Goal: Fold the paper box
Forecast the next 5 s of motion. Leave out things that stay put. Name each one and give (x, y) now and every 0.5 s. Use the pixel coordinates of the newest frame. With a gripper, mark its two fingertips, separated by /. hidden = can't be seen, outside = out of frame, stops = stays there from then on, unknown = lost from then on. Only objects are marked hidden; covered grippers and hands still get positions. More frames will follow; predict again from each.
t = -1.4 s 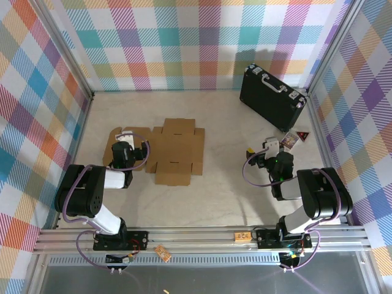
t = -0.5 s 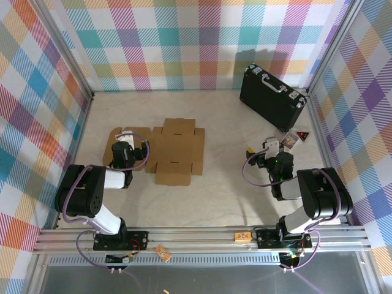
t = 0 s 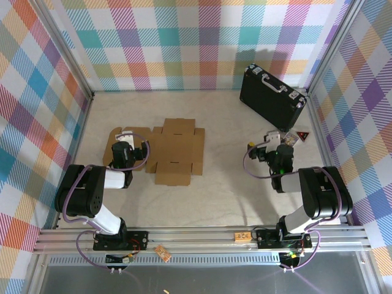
robot's left gripper: (124, 143)/(144, 141) (124, 143)/(144, 141) (108, 135)/(131, 129) (125, 134)/(141, 125) (144, 153)/(156, 146) (150, 152)/(158, 148) (151, 154)/(158, 151) (152, 157)/(159, 154) stops
robot's right gripper: (252, 143)/(272, 139) (257, 141)/(277, 139) (260, 136)/(281, 136) (244, 132)/(256, 139) (210, 135)/(221, 143) (198, 137)/(209, 145) (196, 135)/(208, 142) (193, 139)/(204, 146) (188, 140)/(199, 146) (188, 135)/(199, 142) (190, 138)/(195, 141)

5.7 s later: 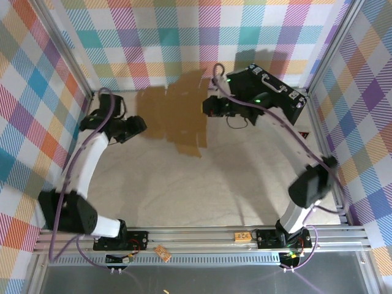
flat brown cardboard box: (176, 113) (212, 93) (191, 145) (190, 150) (190, 151) (190, 151) (188, 149) (187, 149) stops
robot's left gripper: (133, 135)/(144, 128) (130, 151)/(141, 143) (126, 170)/(138, 161) (132, 181)/(144, 171) (142, 181)/(153, 174) (152, 191)/(163, 185) (157, 190)/(168, 185) (162, 188)/(170, 185) (167, 186)/(175, 183) (186, 179)/(188, 178) (185, 183)/(185, 183)
robot's right gripper: (203, 109)/(203, 109) (209, 123)/(210, 123) (193, 173)/(193, 172) (194, 189)/(196, 175) (220, 161)/(233, 156) (220, 180)/(231, 179) (214, 178)/(221, 178) (210, 176)/(214, 175) (207, 175)/(211, 174) stops

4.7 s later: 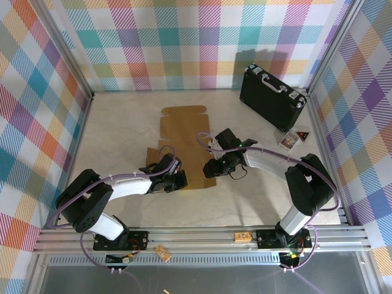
robot's left gripper: (185, 183)/(186, 183) (185, 183)/(185, 183) (184, 183)/(185, 183) (185, 183)/(185, 183) (185, 183)/(185, 183) (184, 183)/(184, 183) (183, 183)/(184, 183) (182, 184)/(183, 184) (150, 183)/(165, 177) (146, 194)/(161, 186) (152, 190)/(163, 184)
robot's right gripper: (205, 176)/(212, 174) (208, 173)/(218, 172) (209, 184)/(218, 184) (196, 182)/(203, 181) (194, 184)/(201, 185) (192, 184)/(199, 185) (192, 184)/(199, 185) (193, 186)/(198, 187) stops

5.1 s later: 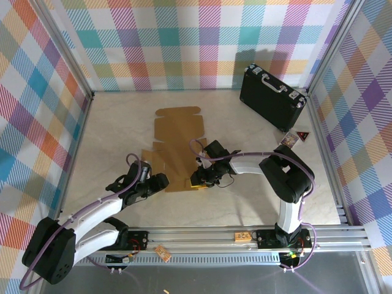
robot's left gripper: (157, 186)/(166, 181) (164, 182)/(171, 179) (172, 185)/(178, 182) (173, 183)/(175, 182) (173, 183)/(175, 183) (173, 184)/(174, 183) (163, 169)/(173, 165) (173, 162)/(179, 160) (177, 169)/(180, 168) stops
robot's right gripper: (191, 186)/(196, 187) (191, 186)/(196, 187) (191, 186)/(196, 187) (191, 186)/(196, 187) (190, 186)/(195, 187) (190, 186)/(196, 187) (195, 165)/(204, 166) (206, 144)/(217, 146) (200, 140)/(210, 141) (196, 139)/(204, 141) (193, 139)/(201, 140)

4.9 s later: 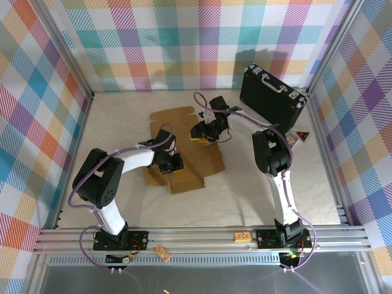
robot's left gripper: (179, 169)/(182, 168) (180, 168)/(182, 168) (181, 169)/(183, 168) (181, 169)/(183, 168) (181, 169)/(184, 168) (182, 169)/(184, 168) (182, 169)/(184, 168) (182, 169)/(184, 168) (182, 169)/(184, 168) (176, 169)/(183, 167) (142, 150)/(152, 142)
robot's right gripper: (191, 139)/(198, 141) (199, 136)/(209, 138) (201, 134)/(210, 135) (200, 134)/(210, 135) (199, 137)/(210, 138) (196, 140)/(205, 141) (191, 141)/(199, 142) (188, 136)/(196, 137) (186, 144)/(193, 145) stops

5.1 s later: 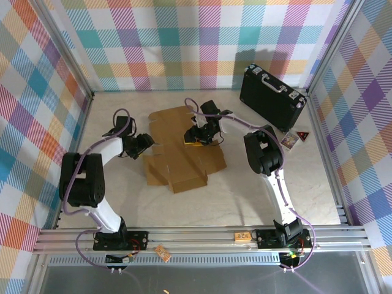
robot's left gripper: (143, 152)/(152, 144) (151, 149)/(157, 143) (154, 145)/(160, 139) (162, 138)/(168, 133) (170, 144)/(175, 139) (168, 144)/(174, 139) (154, 142)/(160, 136) (161, 147)/(163, 145) (171, 149)/(172, 147) (171, 149)/(174, 145) (171, 151)/(172, 149)

